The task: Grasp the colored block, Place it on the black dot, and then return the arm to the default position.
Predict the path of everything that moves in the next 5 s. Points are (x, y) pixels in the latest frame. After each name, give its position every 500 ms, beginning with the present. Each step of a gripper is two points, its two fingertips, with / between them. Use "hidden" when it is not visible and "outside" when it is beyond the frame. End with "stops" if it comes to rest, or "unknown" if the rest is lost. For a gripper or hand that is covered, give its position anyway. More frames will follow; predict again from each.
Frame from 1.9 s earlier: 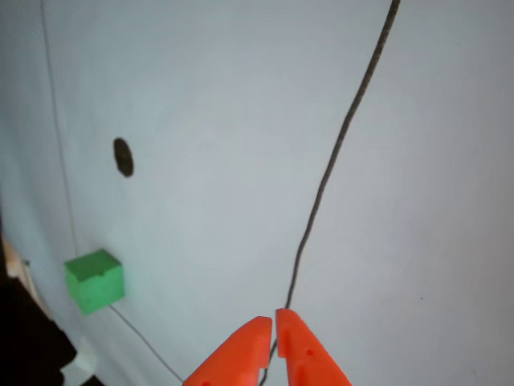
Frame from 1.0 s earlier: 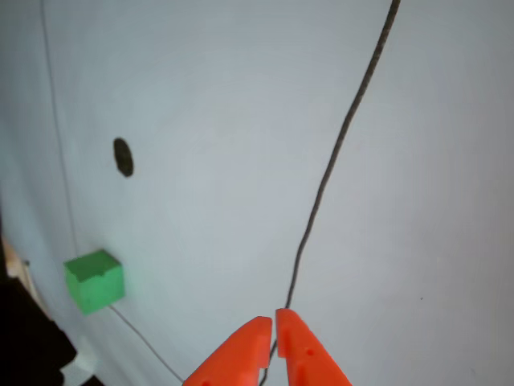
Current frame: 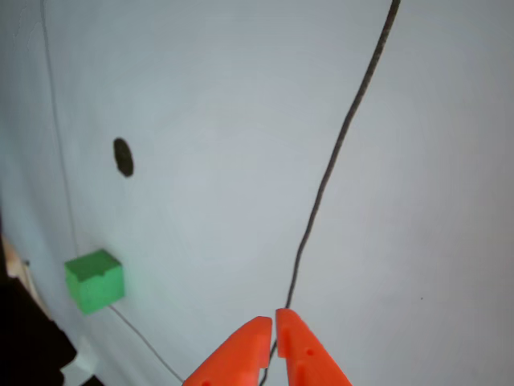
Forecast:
green block: (95, 281) (95, 281) (92, 276) (108, 276) (112, 287) (145, 254) (195, 233) (245, 213) (292, 212) (290, 229) (229, 248)
orange gripper: (266, 318)/(282, 310) (266, 318)/(282, 310) (266, 318)/(282, 310) (266, 318)/(282, 310) (267, 317)/(283, 309) (267, 317)/(283, 309) (266, 317)/(282, 309) (266, 318)/(282, 310) (266, 318)/(282, 310) (238, 315)/(282, 310) (131, 318)/(282, 311)

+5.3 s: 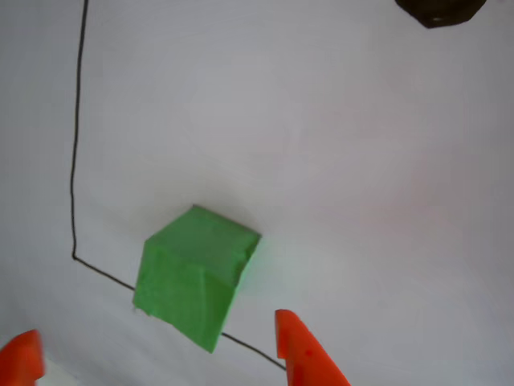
green block: (195, 275) (171, 298) (184, 320) (220, 331) (247, 328) stops
orange gripper: (32, 331)/(281, 311) (17, 337)/(281, 312) (76, 323)/(281, 312) (151, 313)/(283, 311) (194, 314)/(284, 310) stops

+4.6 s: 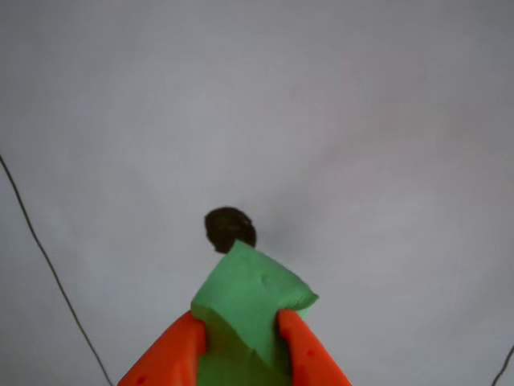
green block: (247, 328) (247, 328) (247, 328) (246, 328) (244, 297) (241, 246) (256, 188) (215, 129) (179, 150) (124, 158) (84, 165)
orange gripper: (195, 313)/(284, 310) (195, 313)/(284, 311) (195, 313)/(284, 311) (193, 312)/(284, 310) (147, 318)/(283, 309) (72, 328)/(282, 309) (59, 325)/(282, 310) (264, 318)/(281, 310) stops

